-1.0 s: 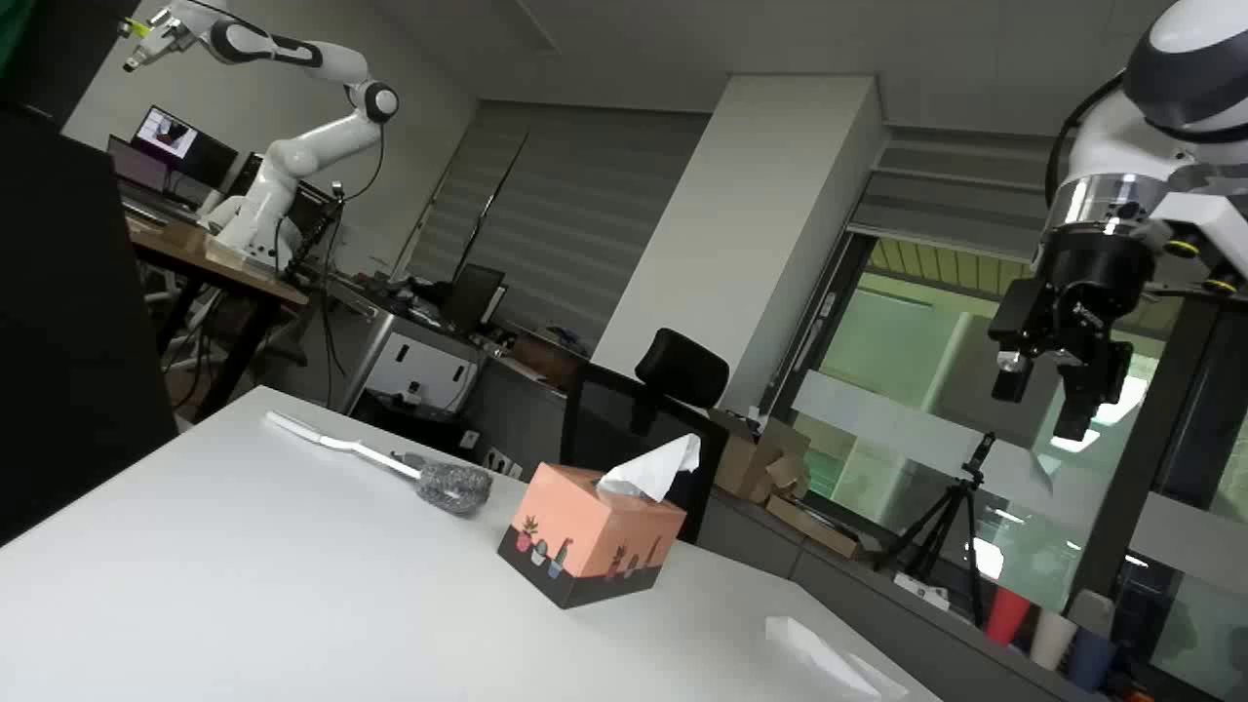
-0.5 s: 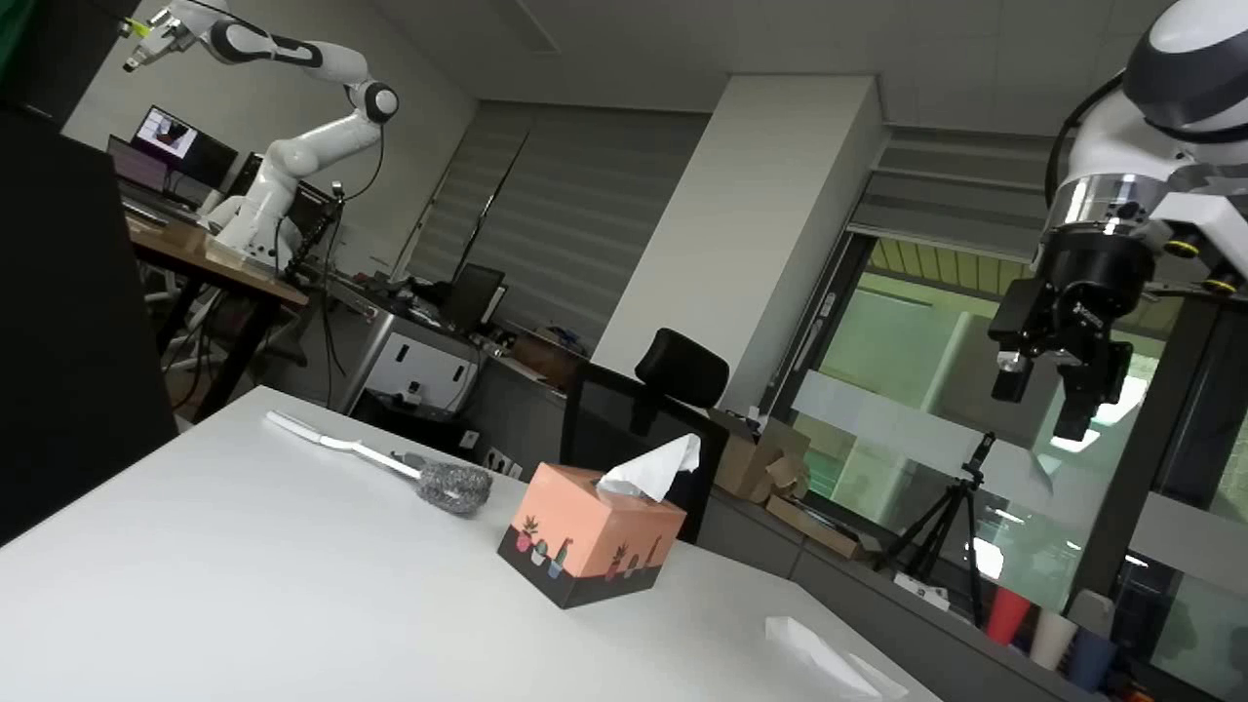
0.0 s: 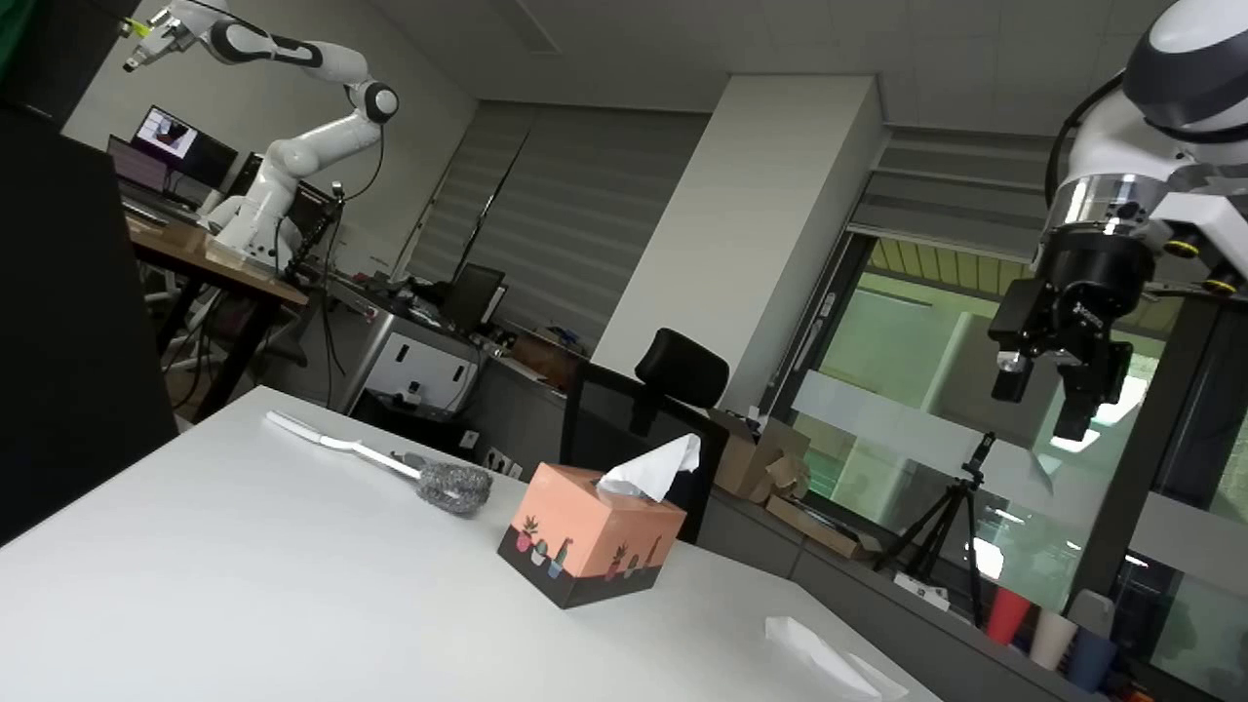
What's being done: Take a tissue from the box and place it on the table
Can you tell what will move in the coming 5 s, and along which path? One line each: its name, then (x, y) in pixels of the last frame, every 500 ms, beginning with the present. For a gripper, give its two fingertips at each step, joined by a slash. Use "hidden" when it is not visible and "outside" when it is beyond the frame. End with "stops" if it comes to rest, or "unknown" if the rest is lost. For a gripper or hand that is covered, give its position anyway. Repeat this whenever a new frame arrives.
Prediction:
gripper: (1064, 436)/(1008, 402) (1064, 436)/(1008, 402) (998, 429)/(941, 396) (883, 432)/(825, 391) (831, 436)/(777, 393) (832, 434)/(778, 391) (832, 436)/(778, 394) (802, 442)/(756, 399) (737, 445)/(701, 400) (710, 463)/(670, 419) (679, 465)/(651, 435)

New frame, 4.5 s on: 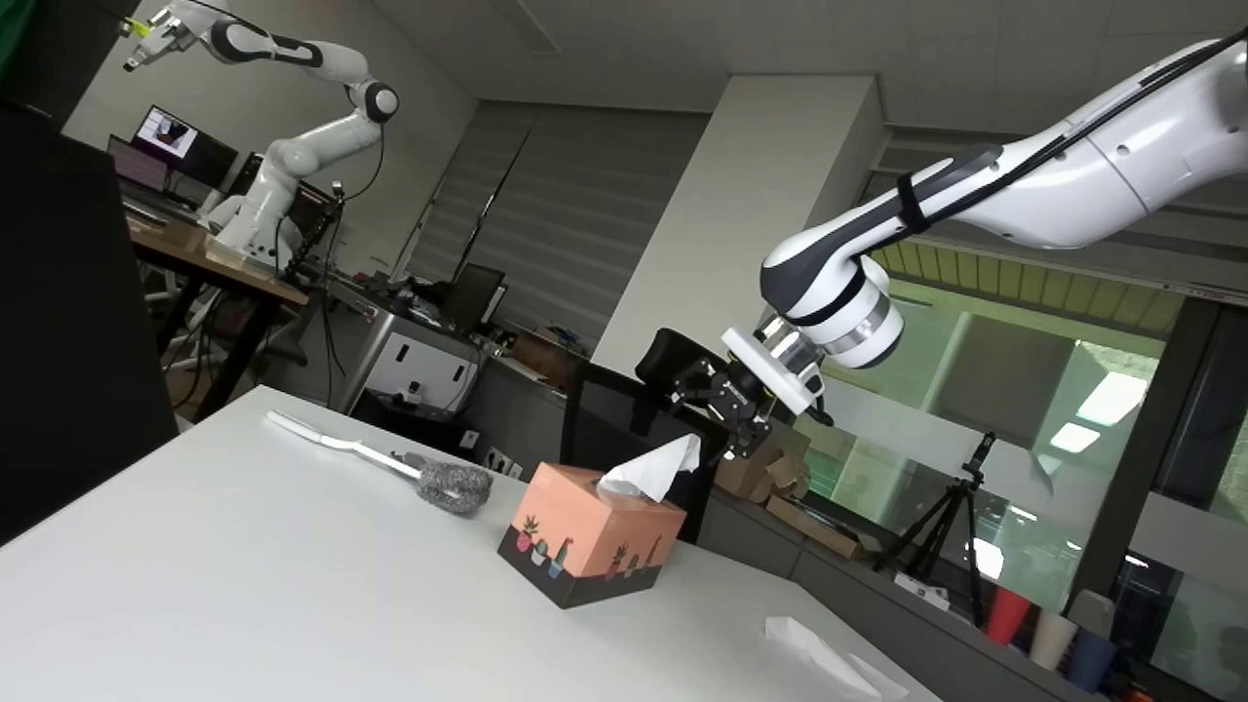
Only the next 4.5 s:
white tissue: (651, 472) (649, 470) (646, 468) (652, 451) (702, 429) (803, 457) (900, 558) (941, 628) (868, 634) (813, 636)
gripper: (709, 463)/(668, 420) (677, 465)/(651, 437) (662, 453)/(658, 449) (672, 427)/(671, 426) (741, 378)/(740, 378) (841, 412)/(840, 411) (935, 525)/(934, 525) (948, 588)/(948, 588) (852, 577)/(852, 577) (810, 551)/(783, 546)

